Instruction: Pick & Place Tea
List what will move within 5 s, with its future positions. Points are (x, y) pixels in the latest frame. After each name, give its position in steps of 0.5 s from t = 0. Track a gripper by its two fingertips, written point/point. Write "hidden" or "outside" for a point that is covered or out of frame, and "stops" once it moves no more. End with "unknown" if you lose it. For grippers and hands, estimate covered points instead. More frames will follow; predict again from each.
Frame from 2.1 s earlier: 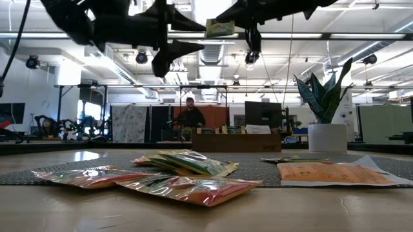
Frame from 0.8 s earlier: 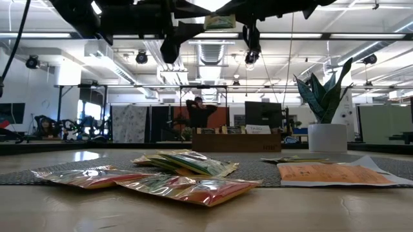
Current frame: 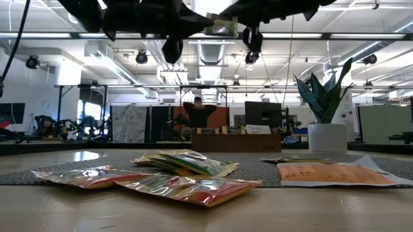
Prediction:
green tea packet: (221, 25) (219, 34) (218, 39) (221, 55) (225, 103) (230, 121) (232, 122) (237, 125) (236, 130) (236, 132) (235, 135)
robot's left gripper: (212, 25)/(212, 25) (211, 32)/(211, 32) (210, 39)/(211, 35) (202, 67)/(205, 56) (199, 68)/(203, 57) (199, 69)/(203, 58) (198, 72)/(202, 61) (196, 75)/(201, 65) (193, 80)/(198, 70) stops
robot's right gripper: (219, 16)/(219, 16) (227, 25)/(227, 25) (226, 31)/(226, 31) (228, 46)/(228, 46) (228, 93)/(228, 93) (232, 113)/(232, 113) (232, 111)/(232, 111) (240, 117)/(240, 117) (238, 121)/(238, 121) (237, 124)/(237, 124) (236, 119)/(237, 120)

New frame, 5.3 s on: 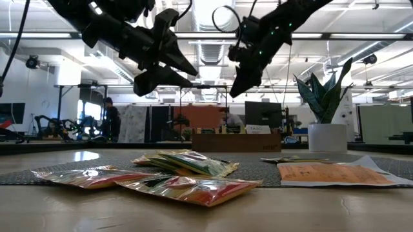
robot's left gripper: (191, 84)/(196, 74) (189, 87)/(195, 77) (189, 87)/(195, 77) (189, 87)/(195, 77) (189, 87)/(195, 77) (189, 87)/(195, 77) (189, 87)/(195, 76) (189, 87)/(196, 75) (191, 84)/(198, 72) (200, 63)/(205, 49) (199, 55)/(205, 39)
robot's right gripper: (230, 96)/(232, 98) (219, 84)/(220, 87) (216, 82)/(217, 84) (211, 75)/(212, 78) (207, 71)/(208, 74) (221, 56)/(221, 59) (259, 46)/(258, 49) (297, 52)/(296, 55) (299, 48)/(298, 51) (305, 38)/(304, 43) (313, 12)/(311, 18)

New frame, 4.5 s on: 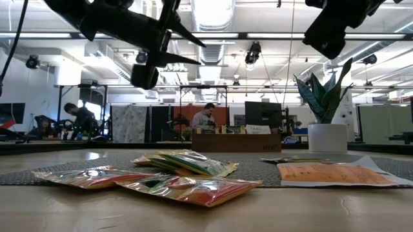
robot's left gripper: (200, 63)/(205, 49) (199, 55)/(205, 39) (200, 49)/(205, 33) (200, 48)/(205, 32) (200, 48)/(205, 32) (199, 49)/(204, 33) (185, 74)/(192, 58) (161, 84)/(169, 65) (163, 97)/(170, 81) (168, 91)/(175, 74) (182, 66)/(190, 46)
robot's right gripper: (305, 38)/(304, 43) (313, 12)/(311, 18) (321, 10)/(319, 16) (322, 9)/(320, 16) (322, 9)/(319, 16) (321, 11)/(319, 17) (292, 41)/(291, 47) (272, 89)/(274, 94) (266, 95)/(269, 100) (263, 86)/(266, 92) (271, 83)/(272, 89)

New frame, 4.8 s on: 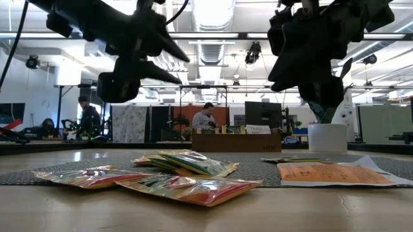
green tea packet: (197, 163) (197, 163) (197, 163) (197, 163) (197, 163) (197, 163) (197, 163) (197, 163) (197, 163) (204, 164) (211, 165)
robot's left gripper: (179, 81)/(187, 62) (177, 54)/(185, 31) (176, 53)/(184, 30) (175, 55)/(183, 33) (172, 56)/(180, 33) (156, 90)/(168, 67) (164, 103)/(177, 78) (151, 105)/(165, 77) (154, 137)/(170, 109) (167, 166)/(184, 140) (174, 147)/(190, 120)
robot's right gripper: (271, 83)/(273, 89) (269, 82)/(270, 88) (258, 83)/(259, 88) (254, 84)/(256, 89) (244, 114)/(247, 120) (241, 122)/(244, 128) (242, 123)/(245, 129) (246, 122)/(248, 128) (246, 123)/(248, 129) (247, 132)/(250, 138) (246, 132)/(248, 138)

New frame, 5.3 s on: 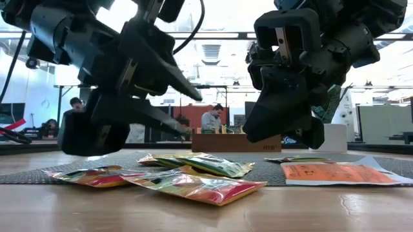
green tea packet: (215, 165) (219, 162) (220, 162) (216, 155) (217, 156) (215, 139) (229, 85) (230, 81) (232, 113) (234, 123) (235, 131)
green tea packet: (191, 164) (193, 164) (193, 164) (195, 162) (202, 163) stops
robot's left gripper: (182, 130)/(197, 100) (183, 161)/(198, 138) (181, 170)/(196, 148) (185, 169)/(201, 149) (186, 169)/(201, 149) (202, 131)/(214, 108) (172, 81)/(182, 65) (165, 40)/(172, 26) (172, 66)/(179, 55) (173, 74)/(179, 64) (172, 77)/(178, 68)
robot's right gripper: (246, 133)/(249, 139) (247, 134)/(249, 139) (254, 144)/(257, 149) (243, 154)/(245, 159) (226, 134)/(228, 140) (234, 135)/(234, 135) (248, 75)/(248, 75) (237, 76)/(237, 76) (237, 108)/(237, 108) (239, 122)/(239, 122) (241, 127)/(241, 127)

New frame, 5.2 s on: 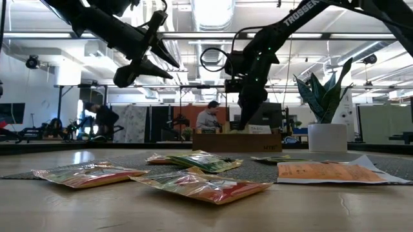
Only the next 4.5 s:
green tea packet: (203, 162) (203, 162) (203, 162) (203, 162) (203, 162) (207, 160) (210, 158) (213, 157) stops
robot's left gripper: (172, 77)/(178, 68) (170, 80)/(176, 71) (158, 97)/(165, 88) (155, 92)/(162, 81) (178, 89)/(185, 72) (188, 122)/(201, 101) (177, 167)/(192, 150) (181, 171)/(195, 156) (179, 173)/(194, 159) (178, 175)/(192, 161)
robot's right gripper: (241, 127)/(241, 127) (235, 102)/(236, 103) (239, 95)/(239, 98) (242, 105)/(243, 108) (248, 118)/(249, 122) (244, 120)/(244, 125) (240, 126)/(241, 131) (243, 140)/(244, 146) (236, 134)/(239, 142) (235, 130)/(241, 146)

